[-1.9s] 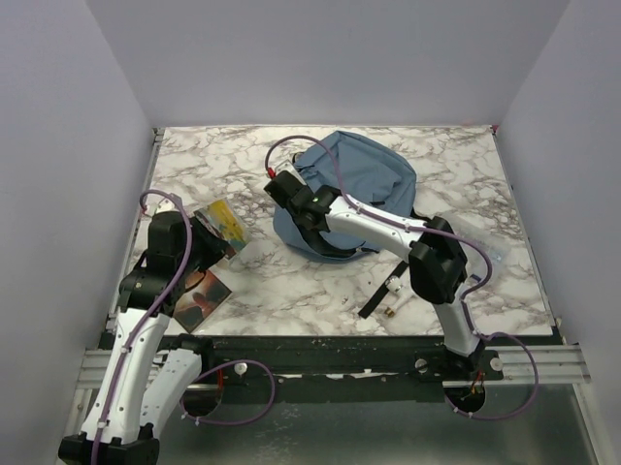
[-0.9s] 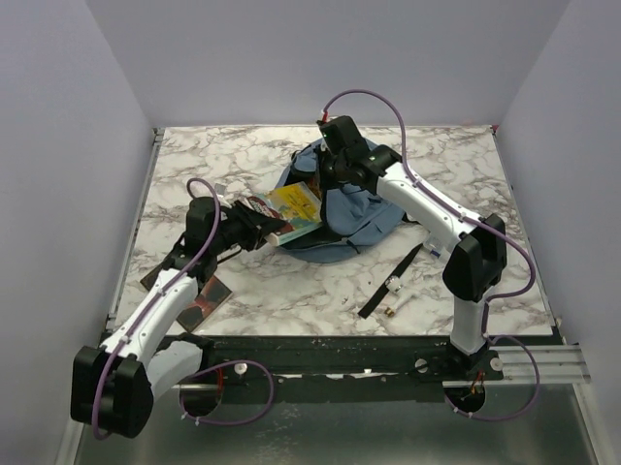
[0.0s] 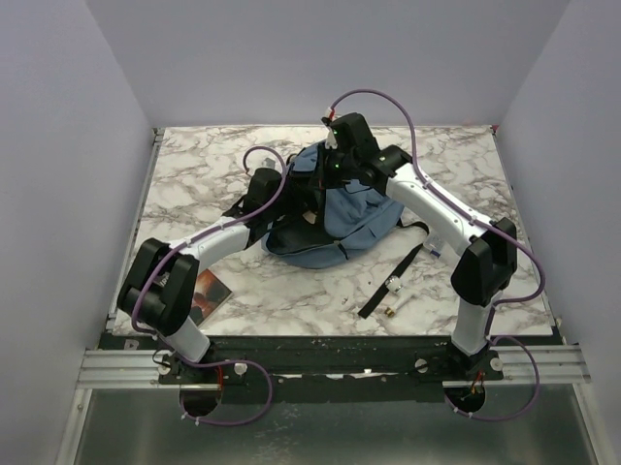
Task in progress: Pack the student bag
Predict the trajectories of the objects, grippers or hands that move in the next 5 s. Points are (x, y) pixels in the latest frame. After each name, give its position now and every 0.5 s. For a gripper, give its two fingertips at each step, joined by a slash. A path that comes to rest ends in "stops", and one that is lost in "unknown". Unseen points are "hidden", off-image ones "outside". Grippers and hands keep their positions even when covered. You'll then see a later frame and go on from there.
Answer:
yellow illustrated book: (312, 201) (310, 205) hidden hidden hidden hidden (330, 195) hidden hidden hidden hidden
dark 'Three Days to See' book: (186, 289) (186, 289) (186, 289) (186, 289) (186, 289) (186, 289) (186, 289) (186, 289) (186, 289) (188, 285) (212, 268)
robot's left gripper: (313, 207)/(318, 201) (307, 218)/(320, 203) (319, 205)/(323, 200) (310, 220)/(325, 203) (316, 218)/(331, 203) (319, 217)/(327, 209) (310, 240)/(331, 224) (189, 248)/(210, 222) (166, 311)/(167, 276) (161, 302)/(161, 269) (192, 282)/(197, 252)
robot's right gripper: (310, 184)/(310, 184) (310, 184)/(310, 184) (309, 185)/(309, 185) (314, 182)/(314, 182) (315, 187)/(315, 187) (319, 187)/(319, 187) (321, 192)/(324, 192) (303, 207)/(328, 201) (237, 239)/(259, 227) (222, 282)/(240, 276) (235, 274)/(250, 273)

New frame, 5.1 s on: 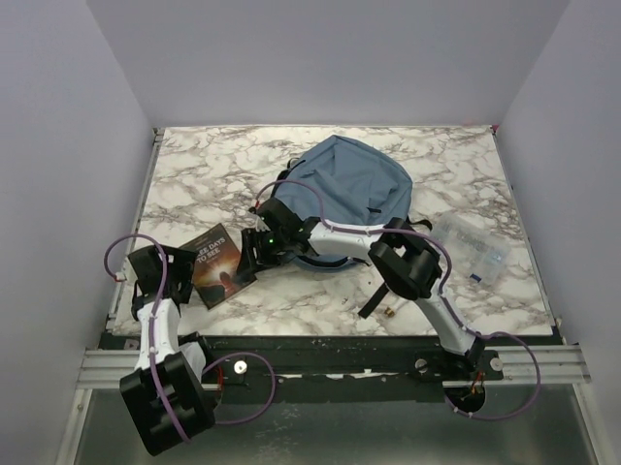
dark 'Three Days to See' book: (215, 265) (220, 264) (225, 263) (245, 237) (244, 239) (245, 220) (292, 226) (309, 255) (310, 247) (307, 224) (252, 221)
robot's left gripper: (193, 282)/(198, 252) (197, 282)/(201, 252) (198, 282)/(208, 252) (220, 274)/(228, 247) (232, 249)/(233, 245) (223, 217)/(224, 216) (279, 225)/(280, 226) (294, 252)/(295, 253) (289, 244)/(294, 252) (272, 231)/(279, 235) (270, 218)/(272, 218)
robot's right gripper: (237, 274)/(250, 273) (242, 272)/(245, 272) (245, 262)/(245, 262) (260, 233)/(260, 233) (263, 234)/(264, 236) (281, 224)/(302, 221) (309, 190)/(331, 177) (312, 236)/(319, 221) (326, 254)/(326, 253) (322, 217)/(322, 217) (315, 200)/(323, 203)

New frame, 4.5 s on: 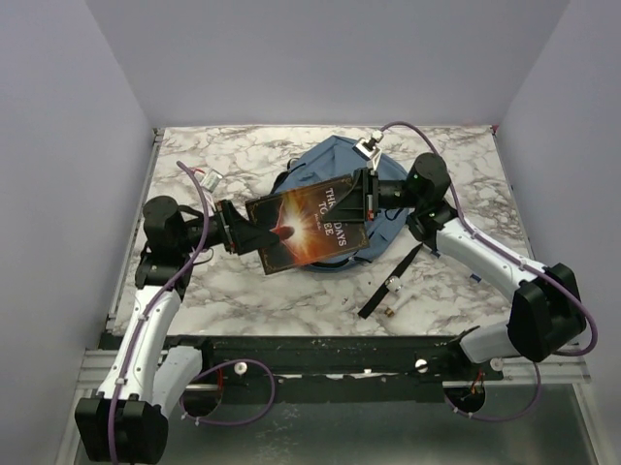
dark 'Three Days to See' book: (307, 224) (252, 221) (197, 219) (191, 218) (212, 219) (233, 219) hidden hidden hidden hidden hidden
robot's left gripper: (272, 231)/(280, 235) (269, 217)/(270, 217) (186, 229)/(188, 228) (193, 236)/(194, 235) (196, 237)/(198, 236) (223, 236)/(225, 235) (272, 237)/(273, 236) (301, 228)/(301, 226) (337, 213)/(339, 209) (332, 234)/(334, 230) (337, 231)/(344, 216)
robot's right gripper: (322, 217)/(322, 217) (315, 200)/(323, 203) (285, 222)/(309, 214) (273, 236)/(294, 222) (287, 226)/(292, 223) (302, 213)/(302, 213) (314, 187)/(314, 187) (308, 188)/(308, 188) (309, 188)/(309, 188) (312, 192)/(312, 192) (314, 190)/(314, 190)

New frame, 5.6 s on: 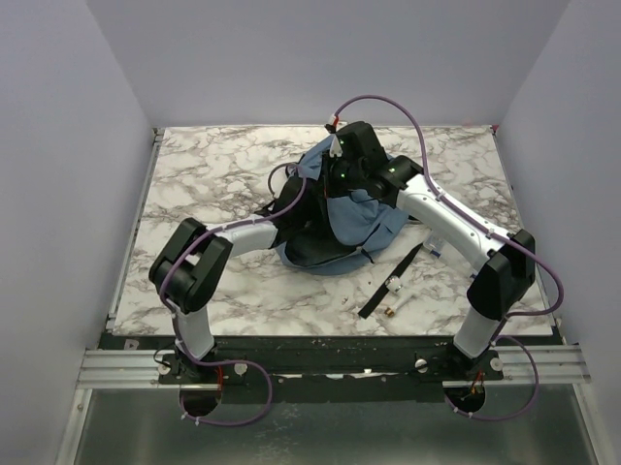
robot's left gripper: (341, 223)/(346, 214) (311, 250)/(323, 239) (286, 264)/(303, 259) (322, 263)/(341, 267) (365, 270)/(383, 275) (358, 263)/(378, 270) (350, 264)/(369, 270) (353, 269)/(371, 275) (356, 273)/(377, 272) (355, 263)/(369, 255) (363, 255)/(363, 255)
robot's right gripper: (314, 191)/(314, 191) (305, 213)/(323, 210) (348, 215)/(369, 218) (363, 236)/(378, 247) (367, 245)/(367, 245) (367, 238)/(384, 248) (369, 248)/(384, 257) (373, 249)/(373, 249) (369, 246)/(369, 246) stops

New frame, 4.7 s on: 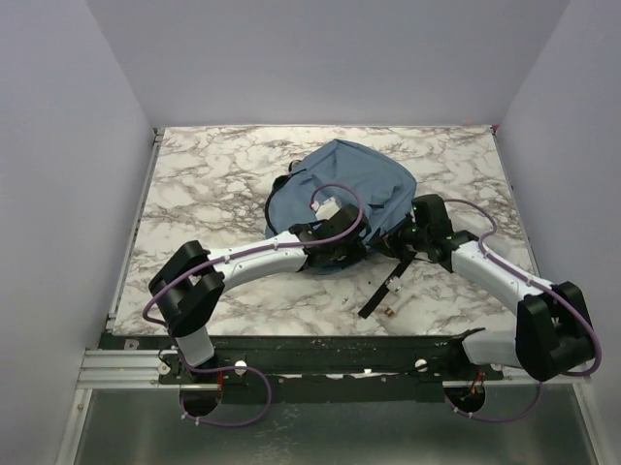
blue backpack: (341, 205) (343, 206) (348, 204) (352, 203) (353, 203) (345, 201) (338, 197) (337, 196) (340, 195) (343, 192) (343, 191)
robot's left gripper: (360, 258)/(368, 254) (349, 259)/(349, 259) (324, 258)/(325, 258) (364, 276)/(364, 276) (345, 273)/(345, 273) (292, 238)/(292, 238) (317, 268)/(318, 268) (355, 259)/(355, 259) (346, 259)/(347, 259) (309, 226)/(309, 226) (308, 226)/(308, 226)
robot's right gripper: (369, 244)/(369, 244) (378, 244)/(378, 244) (390, 224)/(390, 224) (378, 241)/(401, 256) (373, 254)/(373, 254) (375, 231)/(375, 231) (382, 223)/(385, 224) (380, 233)/(398, 249) (378, 245)/(378, 245) (386, 234)/(386, 234) (393, 231)/(393, 231)

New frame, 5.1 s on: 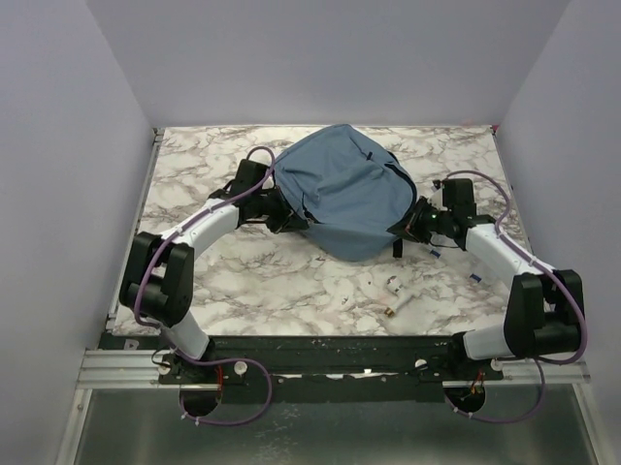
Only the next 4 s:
blue backpack: (343, 191) (339, 191) (327, 200) (325, 195) (303, 184) (270, 169) (254, 162) stops
robot's left gripper: (305, 225)/(305, 224) (297, 230)/(297, 230) (286, 242)/(286, 242) (265, 242)/(273, 232) (251, 232)/(269, 218) (253, 229)/(272, 217) (262, 223)/(281, 213) (292, 239)/(311, 239) (238, 205)/(264, 216)
robot's right gripper: (393, 231)/(393, 231) (393, 226)/(393, 226) (385, 231)/(385, 231) (389, 216)/(389, 216) (367, 201)/(367, 201) (313, 172)/(313, 172) (324, 179)/(351, 183) (377, 198)/(410, 203) (457, 188)/(491, 196)

